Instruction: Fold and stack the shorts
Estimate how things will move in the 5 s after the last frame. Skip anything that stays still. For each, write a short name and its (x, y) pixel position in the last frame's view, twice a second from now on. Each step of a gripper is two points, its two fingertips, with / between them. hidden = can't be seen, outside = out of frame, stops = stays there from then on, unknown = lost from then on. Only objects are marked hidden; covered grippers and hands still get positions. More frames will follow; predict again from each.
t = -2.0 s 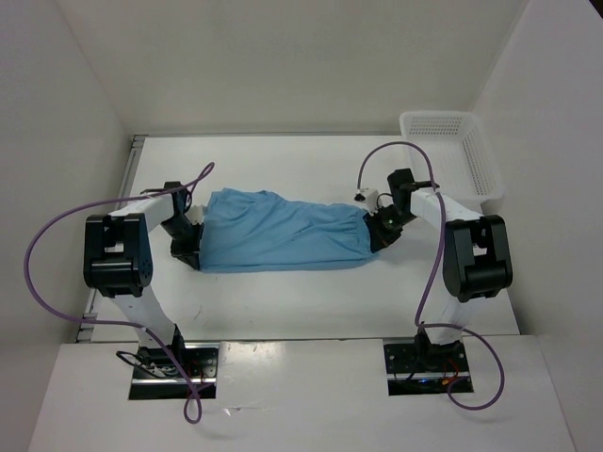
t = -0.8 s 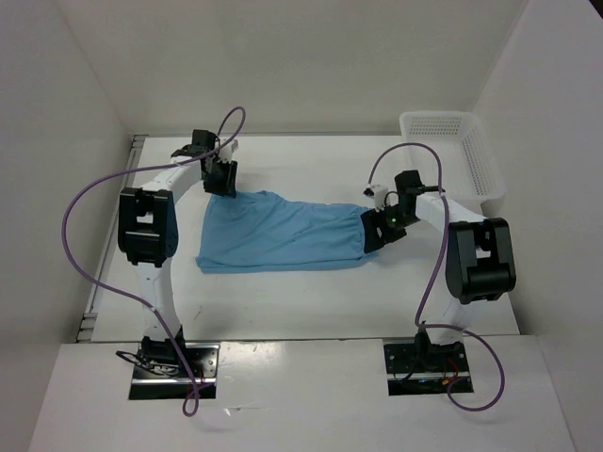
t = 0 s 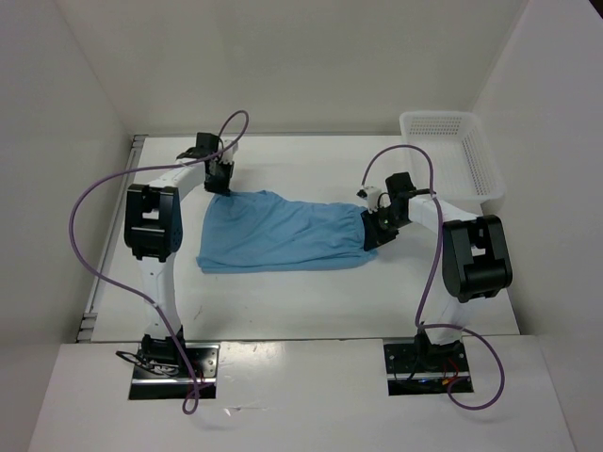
blue shorts: (280, 234) (276, 234) (276, 234) (276, 234) (277, 234) (300, 220) (311, 207) (308, 205) (305, 203) stops
robot's left gripper: (228, 194)/(228, 194) (210, 196)/(210, 196) (200, 199)/(212, 200) (197, 228)/(210, 229) (201, 240)/(214, 241) (226, 226)/(238, 228) (265, 206)/(271, 209) (269, 204)/(273, 206) (267, 204)/(273, 206) (240, 202)/(251, 203) (257, 174)/(270, 179)
robot's right gripper: (366, 248)/(368, 247) (366, 247)/(368, 246) (361, 254)/(379, 242) (364, 252)/(377, 245) (362, 247)/(363, 247) (388, 219)/(389, 218) (380, 180)/(381, 178) (324, 193)/(325, 191) (300, 207)/(306, 198) (272, 203)/(279, 193) (334, 199)/(343, 191)

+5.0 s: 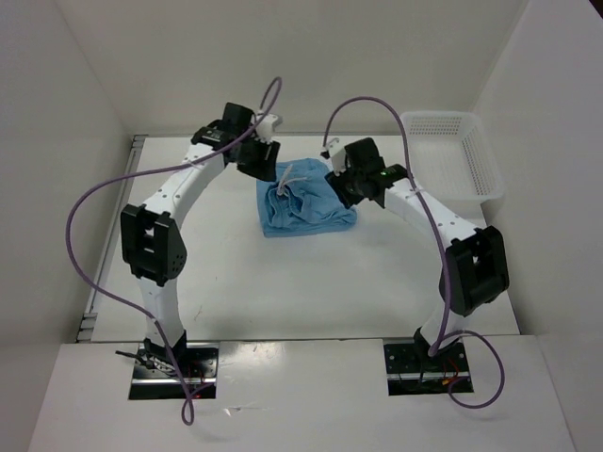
blue shorts: (305, 200) (305, 201) (303, 202) (297, 200) (292, 199) stops
robot's left gripper: (263, 175)/(277, 180) (295, 211)/(310, 220) (300, 206)/(300, 206) (262, 216)/(267, 219) (244, 212)/(260, 217) (248, 173)/(265, 177) (258, 191)/(259, 191) (261, 169)/(265, 170) (244, 177)/(267, 183) (198, 155)/(228, 162) (146, 206)/(178, 204)
robot's right gripper: (339, 200)/(349, 193) (355, 222)/(368, 212) (349, 228)/(365, 216) (343, 227)/(359, 215) (335, 218)/(352, 206) (325, 220)/(343, 215) (325, 228)/(330, 227) (326, 232)/(330, 231) (321, 216)/(343, 206) (396, 166)/(429, 152) (430, 189)/(468, 182)

